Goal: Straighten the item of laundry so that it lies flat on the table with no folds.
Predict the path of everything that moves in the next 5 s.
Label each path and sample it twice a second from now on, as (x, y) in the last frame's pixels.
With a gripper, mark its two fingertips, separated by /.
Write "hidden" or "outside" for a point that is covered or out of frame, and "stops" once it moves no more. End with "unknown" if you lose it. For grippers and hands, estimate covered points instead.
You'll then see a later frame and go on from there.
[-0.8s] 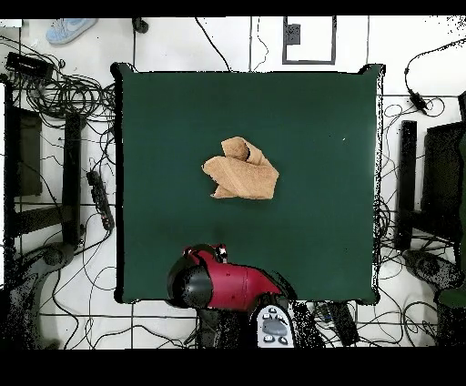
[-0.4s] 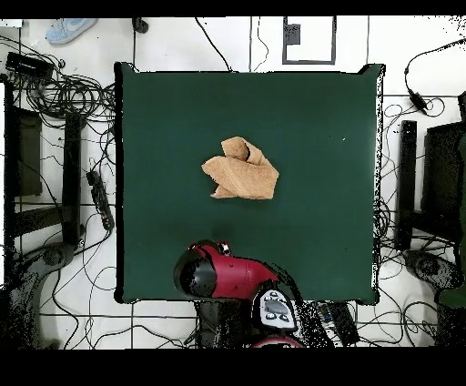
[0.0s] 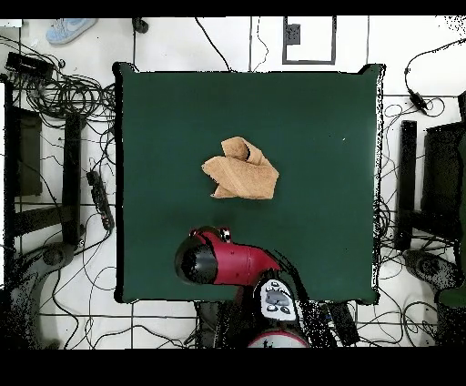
gripper: (208, 230)/(222, 229) (208, 212)/(222, 211) (208, 193)/(223, 192) (206, 164)/(221, 163) (199, 159)/(214, 157) (203, 166)/(217, 164) (217, 174)/(230, 172) (216, 174)/(229, 171) (215, 172)/(228, 169) (216, 172)/(229, 169) (222, 174)/(223, 174)

